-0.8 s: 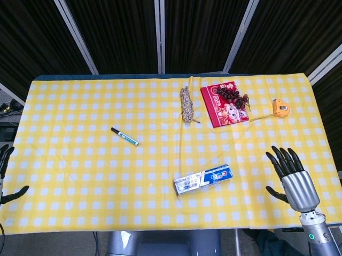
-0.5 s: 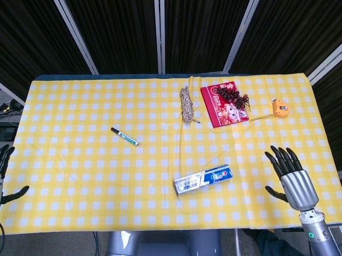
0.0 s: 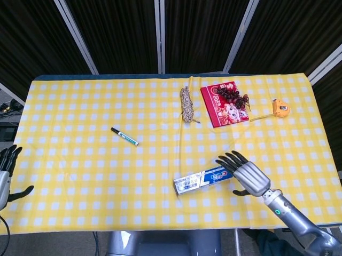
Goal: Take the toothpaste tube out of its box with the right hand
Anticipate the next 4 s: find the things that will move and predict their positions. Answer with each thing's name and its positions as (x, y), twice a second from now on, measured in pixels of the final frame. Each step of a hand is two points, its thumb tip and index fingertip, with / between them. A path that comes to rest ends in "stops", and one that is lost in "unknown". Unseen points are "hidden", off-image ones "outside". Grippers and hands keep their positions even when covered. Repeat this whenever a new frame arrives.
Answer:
blue and white toothpaste box: (203, 179) (202, 179) (201, 175) (211, 157) (229, 131) (238, 124) (239, 122) (195, 171) (201, 174)
right robot hand: (233, 191)/(216, 161) (217, 187)/(204, 166) (209, 180)/(198, 165) (217, 164)/(203, 153) (236, 138)/(215, 137) (244, 134)/(220, 131) (245, 135)/(227, 124) (203, 170)/(187, 146) (228, 169)/(208, 142)

